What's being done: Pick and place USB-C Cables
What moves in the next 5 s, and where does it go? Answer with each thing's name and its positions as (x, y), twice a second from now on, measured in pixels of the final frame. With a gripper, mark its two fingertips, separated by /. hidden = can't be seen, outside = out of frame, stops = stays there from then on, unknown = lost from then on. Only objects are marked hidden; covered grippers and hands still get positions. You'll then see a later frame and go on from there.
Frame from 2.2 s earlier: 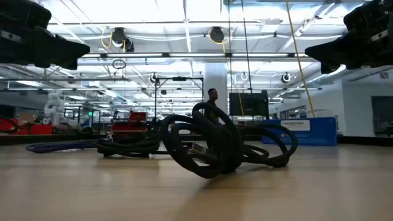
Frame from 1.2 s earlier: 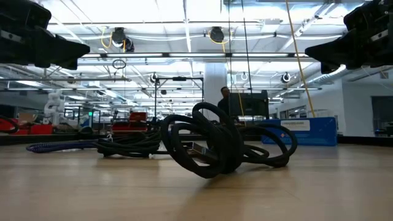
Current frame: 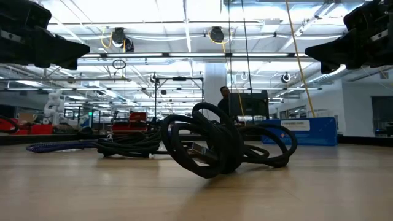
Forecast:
robot's left gripper: (87, 49)/(85, 48) (87, 49)/(85, 48) (87, 49)/(85, 48) (88, 47)/(85, 46) (88, 44)/(86, 42) (86, 31)/(85, 30) outside outside outside outside outside
robot's right gripper: (305, 54)/(305, 54) (305, 54)/(305, 54) (305, 54)/(305, 54) (305, 54)/(305, 54) (305, 54)/(305, 54) (305, 54)/(305, 54) (305, 54)/(305, 54) (305, 54)/(305, 54) (305, 54)/(305, 54) (306, 43)/(306, 43) outside

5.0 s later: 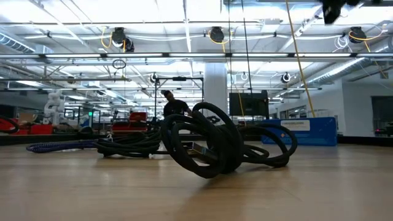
robot's left gripper: outside outside outside outside outside (109, 12)/(109, 11) (93, 45)/(93, 45) (88, 90)/(88, 90) (86, 114)/(87, 114) (82, 135)/(88, 135) (81, 148)/(89, 150)

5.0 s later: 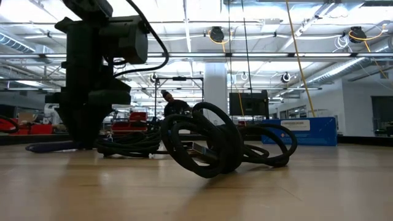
blue braided cable: (69, 146) (68, 146) (60, 137) (74, 86) hidden hidden hidden hidden hidden hidden hidden
robot's left gripper: (81, 148)/(89, 150) (84, 149)/(86, 149) (74, 144)/(75, 145) (88, 95)/(88, 95) (81, 36)/(81, 35) outside outside outside stops

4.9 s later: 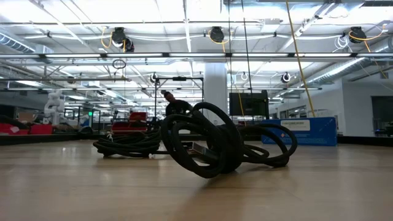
robot's left gripper: outside outside outside outside outside outside (11, 21)/(10, 20) (125, 29)/(125, 28) (148, 25)/(148, 25) stops
robot's right gripper: outside outside outside outside outside outside outside outside outside outside (224, 13)/(224, 13)

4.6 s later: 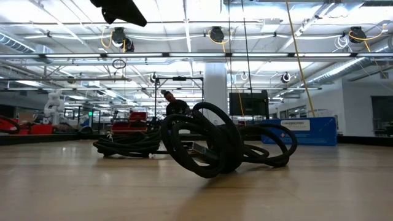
black knotted USB cable: (225, 142) (225, 142) (225, 142) (225, 142) (225, 142) (225, 141) (225, 139) (227, 117) (231, 66) (235, 15) hidden
robot's left gripper: (146, 24)/(146, 24) (146, 24)/(146, 24) (147, 24)/(147, 24) (148, 22)/(148, 21) (149, 22)/(149, 21) (149, 22)/(149, 21) (149, 22)/(149, 22) (149, 22)/(149, 22) (149, 22)/(149, 21) (152, 17)/(152, 17) (153, 16)/(153, 15)
robot's right gripper: (224, 1)/(224, 1) (226, 13)/(226, 13) (243, 23)/(243, 23) (274, 69)/(274, 69) (256, 70)/(256, 70) (250, 105)/(241, 111) (237, 136)/(225, 141) (243, 154)/(235, 155) (235, 134)/(235, 134) (237, 37)/(236, 38) outside

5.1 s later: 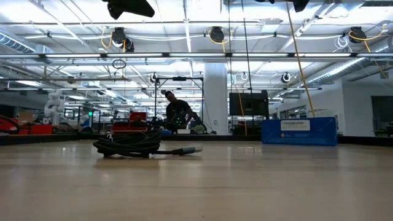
black knotted USB cable: hidden (258, 2) (249, 5) (238, 10) (235, 11) (232, 12) (232, 12) (229, 8) (214, 2) (172, 6) (101, 15)
robot's left gripper: (154, 14)/(154, 14) outside outside (213, 1)/outside (212, 5)/outside outside (219, 1)/outside outside outside outside outside
robot's right gripper: outside (257, 3)/(257, 3) (257, 15)/(257, 15) (253, 22)/(253, 22) (245, 21)/(245, 21) (245, 21)/(245, 21) (242, 19)/(247, 19) (247, 3)/(258, 9) outside outside outside

